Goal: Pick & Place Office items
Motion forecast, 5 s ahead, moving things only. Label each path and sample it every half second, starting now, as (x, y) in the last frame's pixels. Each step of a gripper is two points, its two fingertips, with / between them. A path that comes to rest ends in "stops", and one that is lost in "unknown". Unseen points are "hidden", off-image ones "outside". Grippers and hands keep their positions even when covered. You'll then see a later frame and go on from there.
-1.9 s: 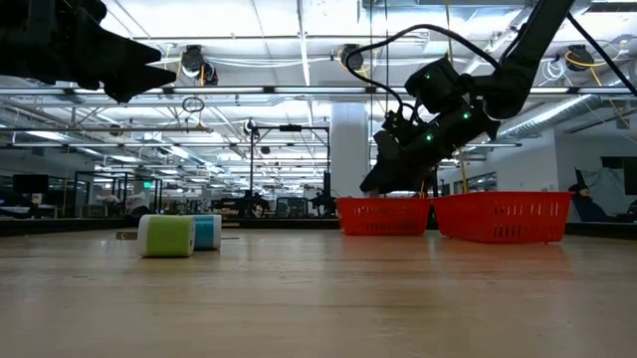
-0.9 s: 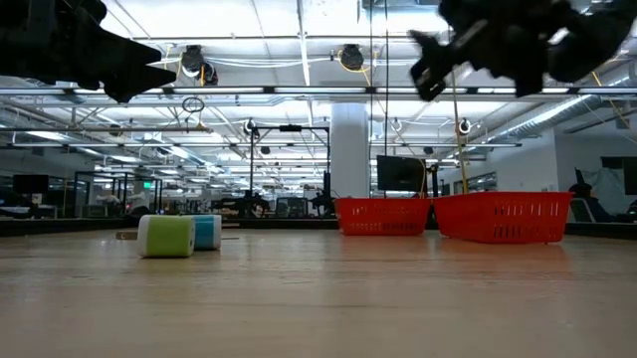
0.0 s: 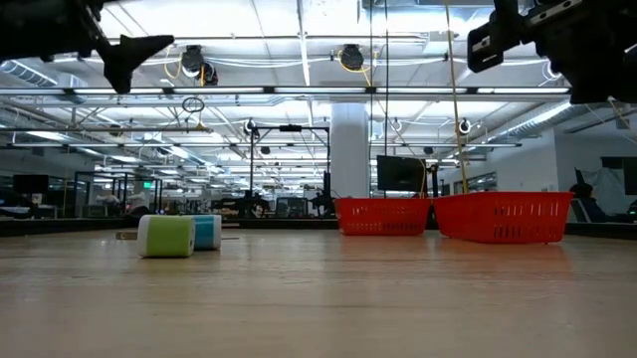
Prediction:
black charger: hidden hidden hidden hidden (221, 227) (230, 228) (232, 229) (233, 229) (232, 229) (239, 228) (255, 228)
robot's left gripper: (175, 38)/outside (174, 32)/outside (197, 81)/(193, 39) (179, 189)/(202, 178) (167, 222)/(190, 225) (140, 222)/(174, 226) (191, 190)/(228, 177) (197, 237)/(232, 234) (203, 241)/(238, 238) (216, 239)/(234, 238) (233, 237)/(235, 237)
robot's right gripper: outside outside outside/(459, 21) (478, 5)/(448, 28) (480, 1)/(449, 22) stops

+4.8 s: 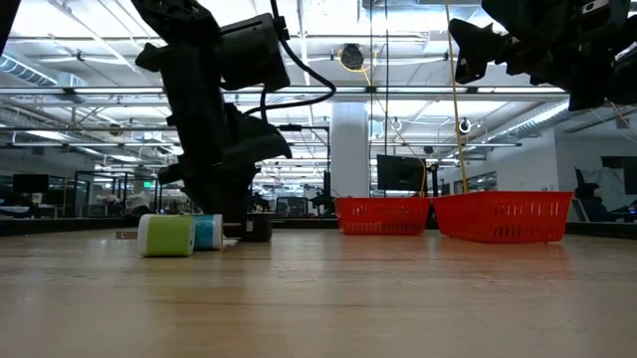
black charger: (254, 228) (256, 228) (259, 228) (284, 228) (281, 228) (261, 228) (254, 228) (270, 228) (286, 228) (297, 228) (303, 228)
robot's left gripper: (234, 234)/(242, 234) (213, 239)/(219, 240) (243, 229)/(250, 234) (286, 208)/(285, 218) (321, 208)/(317, 218) (295, 225)/(300, 232) (249, 194)/(239, 201) (264, 228)/(249, 240) (270, 221)/(277, 223) (293, 207)/(316, 198) (290, 218)/(316, 212)

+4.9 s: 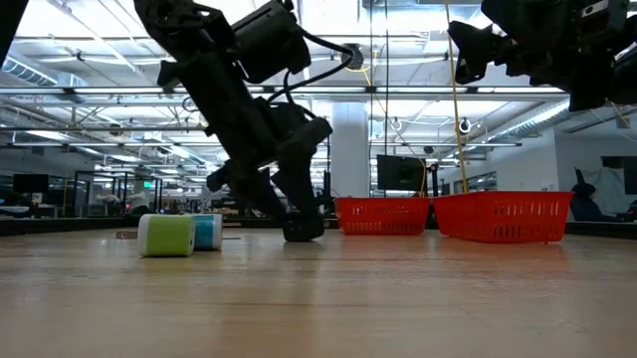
black charger: (303, 228) (303, 228) (303, 228) (304, 228) (304, 228) (300, 228) (291, 228) (296, 217) (331, 164) (365, 110) (392, 67)
robot's left gripper: (290, 219)/(316, 213) (291, 217)/(315, 213) (296, 213)/(309, 212) (303, 212)/(304, 212) (295, 216)/(312, 214) (295, 215)/(312, 215) (295, 200)/(311, 200) (285, 218)/(307, 222) (294, 228)/(310, 232) (326, 189)/(337, 191) (391, 68)/(402, 58)
robot's right gripper: (478, 6)/(448, 25) (478, 6)/(448, 25) (478, 6)/(448, 25) (478, 6)/(448, 25) (478, 6)/(448, 25) (478, 6)/(448, 25) (478, 6)/(448, 25) (478, 6)/(448, 25) (478, 7)/(448, 26) (439, 35)/(426, 51) (419, 54)/(403, 67)

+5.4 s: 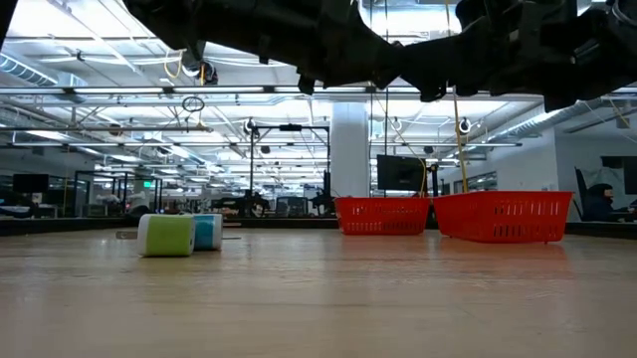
black charger: (390, 66) (388, 63) (386, 61) (391, 69) (427, 122) (461, 170) (471, 188) (478, 202) hidden hidden hidden
robot's left gripper: (391, 71)/(401, 61) (390, 71)/(402, 60) (385, 75)/(411, 44) (390, 86)/(413, 42) (393, 90)/(411, 45) (392, 92)/(410, 47) (391, 93)/(410, 50) (390, 94)/(410, 51) (390, 94)/(410, 51) (375, 88)/(391, 45) (230, 180)/(234, 169)
robot's right gripper: (402, 48)/(388, 61) (399, 51)/(390, 60) (401, 48)/(391, 56) (396, 43)/(389, 52) (413, 93)/(411, 98) (460, 159)/(462, 161) (469, 168)/(472, 169) (482, 190)/(485, 190) (477, 198)/(482, 198) (459, 164)/(465, 167) (434, 69)/(433, 87)

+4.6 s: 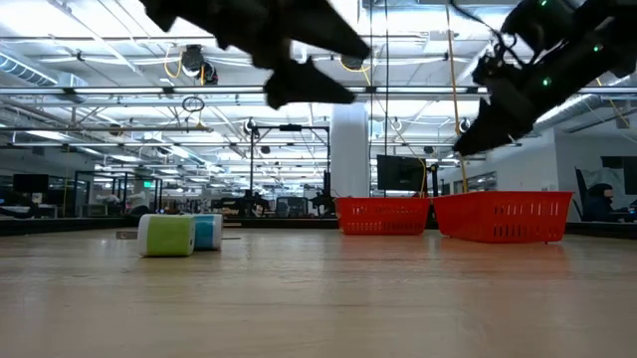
blue and white charger: (200, 232) (200, 232) (200, 232) (200, 232) (271, 188) (325, 151) (359, 118) (364, 84) (366, 65) (370, 75) (379, 96)
green and white charger: (166, 236) (166, 236) (118, 236) stops
robot's left gripper: (356, 94)/(370, 51) (220, 191)/(223, 184) (199, 238)/(200, 249) (203, 242)/(206, 250) (238, 228)/(240, 234) (342, 152)/(350, 151) (377, 121)/(383, 109) (376, 107)/(379, 81) (378, 80)/(379, 48) (372, 82)/(373, 50) (366, 85)/(364, 32)
robot's right gripper: (454, 148)/(460, 153) (434, 64)/(431, 82) (433, 69)/(430, 86) (433, 69)/(430, 86) (432, 70)/(429, 86) (419, 108)/(405, 123) (392, 117)/(377, 120) (402, 80)/(381, 80) (376, 62)/(358, 67) (370, 59)/(355, 58) (383, 92)/(369, 91)

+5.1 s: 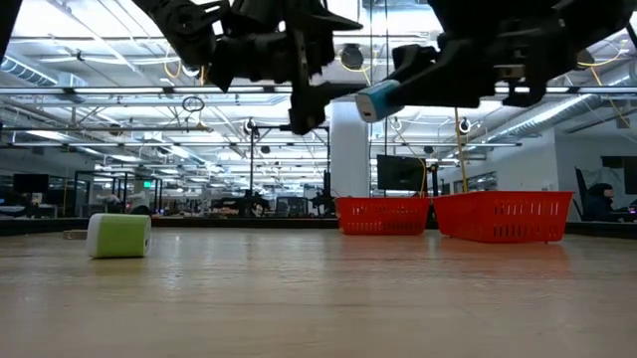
blue and white charger: (380, 100) (461, 137) (510, 159) hidden hidden hidden hidden hidden hidden hidden hidden
green and white charger: (118, 236) (118, 236) (118, 236) (118, 236) (118, 236) (118, 236) (118, 236) (118, 236) (118, 236) (118, 236) (82, 239)
robot's left gripper: (363, 83)/(359, 27) (359, 102)/(366, 72) (351, 103)/(367, 81) (352, 103)/(367, 81) (352, 103)/(366, 81) (351, 104)/(367, 81) (351, 104)/(367, 81) (353, 101)/(370, 67) (350, 103)/(368, 69) (278, 172)/(277, 133) (119, 214)/(102, 211)
robot's right gripper: (386, 93)/(373, 92) (463, 144)/(454, 143) (522, 167)/(512, 167) (529, 202)/(518, 199) (523, 212)/(511, 210) (527, 209)/(501, 206) (495, 133)/(479, 141) (432, 48)/(417, 68) (438, 65)/(423, 85) (441, 80)/(426, 99) (442, 82)/(426, 101)

